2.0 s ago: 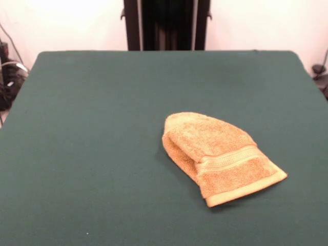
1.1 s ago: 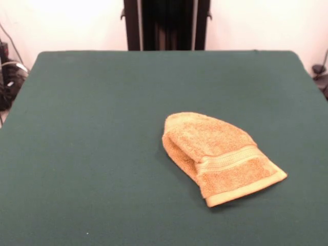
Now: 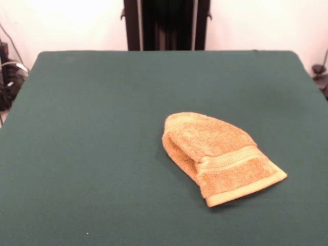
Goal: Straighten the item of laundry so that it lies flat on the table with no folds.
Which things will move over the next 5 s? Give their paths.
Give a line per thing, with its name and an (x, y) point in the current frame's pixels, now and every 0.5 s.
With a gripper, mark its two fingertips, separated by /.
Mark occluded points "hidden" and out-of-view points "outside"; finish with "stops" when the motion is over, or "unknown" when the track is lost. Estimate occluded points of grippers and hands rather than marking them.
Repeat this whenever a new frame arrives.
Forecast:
gripper: outside outside outside outside/(318, 58) (301, 87)/(287, 88) (298, 87)/(283, 88) (317, 78)/(300, 78) (318, 90)/(298, 89) (321, 110)/(300, 109) (314, 134)/(294, 133) (307, 148)/(288, 148)

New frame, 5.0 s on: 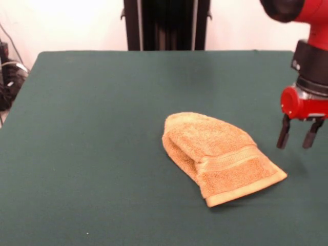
gripper: (308, 148)/(289, 148) (289, 154)/(271, 154) (292, 159)/(275, 160) (309, 170)/(291, 172) (308, 175)/(291, 177) (307, 174)/(290, 176) (303, 169)/(287, 171) (301, 169)/(285, 171) (301, 169)/(285, 171) (300, 169)/(285, 171) (298, 171)/(283, 172)

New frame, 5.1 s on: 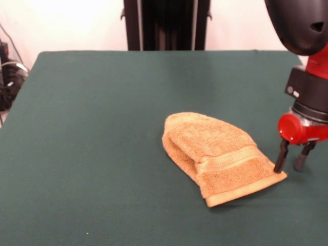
orange towel: (219, 157) (219, 157) (219, 157) (219, 158) (219, 158) (219, 158) (219, 158) (219, 157) (216, 156) (208, 154) (195, 145)
gripper: (297, 171)/(282, 173) (295, 173)/(280, 175) (295, 174)/(280, 176) (295, 174)/(279, 176) (294, 174)/(277, 177) (293, 174)/(277, 179) (292, 173)/(277, 179) (287, 174)/(276, 178) (275, 175)/(275, 175) (265, 172)/(265, 172) (232, 144)/(232, 144)

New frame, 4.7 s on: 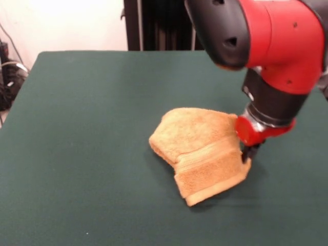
orange towel: (202, 152) (190, 141) (180, 127) (180, 134) (174, 137) (138, 133) (114, 135) (108, 137) (108, 138) (108, 140) (103, 136)
gripper: (252, 165)/(252, 165) (223, 129)/(223, 129) (199, 97)/(199, 97) (184, 108)/(184, 108) (174, 117)/(174, 117) (140, 112)/(140, 112) (108, 105)/(108, 105) (93, 102)/(93, 102) (94, 101)/(94, 101) (93, 98)/(93, 98) (91, 99)/(91, 99)

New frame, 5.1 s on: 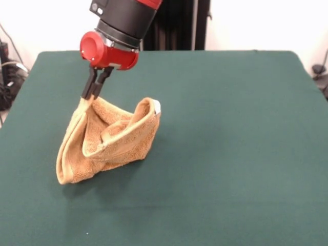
orange towel: (101, 134) (101, 136) (100, 152) (99, 154) (100, 155) (105, 160) (114, 165) (112, 161) (109, 159) (108, 154) (108, 142)
gripper: (91, 99)/(91, 99) (69, 87)/(69, 87) (50, 72)/(50, 72) (44, 74)/(44, 74) (49, 78)/(49, 78) (78, 88)/(78, 88) (136, 91)/(136, 91) (125, 75)/(125, 75) (126, 74)/(126, 74) (131, 70)/(131, 70) (130, 54)/(130, 54)

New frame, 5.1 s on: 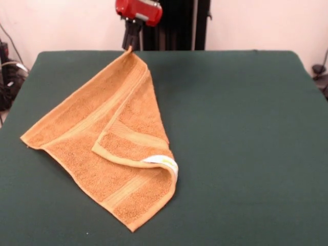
orange towel: (108, 140) (110, 130) (112, 128) (114, 128) (114, 136) stops
gripper: (130, 50)/(130, 50) (131, 39)/(131, 39) (138, 39)/(138, 39) (144, 41)/(144, 41) (144, 42)/(136, 39) (146, 43)/(133, 38) (158, 29)/(144, 24) (166, 35)/(150, 33) (192, 48)/(175, 48) (217, 58)/(199, 58) (215, 76)/(195, 77)

